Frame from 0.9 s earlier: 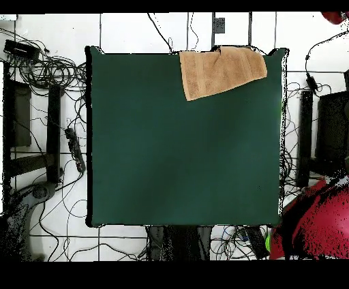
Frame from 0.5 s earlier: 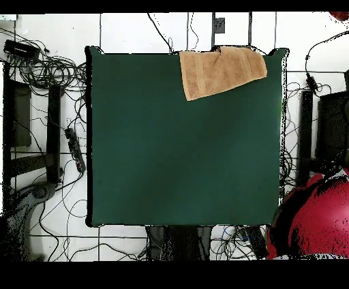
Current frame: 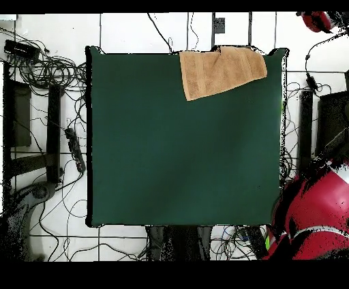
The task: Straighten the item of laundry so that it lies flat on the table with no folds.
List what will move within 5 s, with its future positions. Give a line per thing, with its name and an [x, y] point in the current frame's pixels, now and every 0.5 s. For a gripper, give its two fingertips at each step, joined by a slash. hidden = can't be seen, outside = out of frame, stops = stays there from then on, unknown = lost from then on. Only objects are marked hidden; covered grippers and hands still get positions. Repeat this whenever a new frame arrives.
gripper: [312, 16]/[312, 16] [290, 33]/[290, 33] [276, 43]/[276, 43] [279, 45]/[279, 45] [284, 47]/[284, 47] [272, 55]/[272, 55] [255, 68]/[255, 68] [241, 78]/[241, 78] [232, 85]/[232, 85] [214, 90]/[214, 90] [194, 95]/[194, 95]

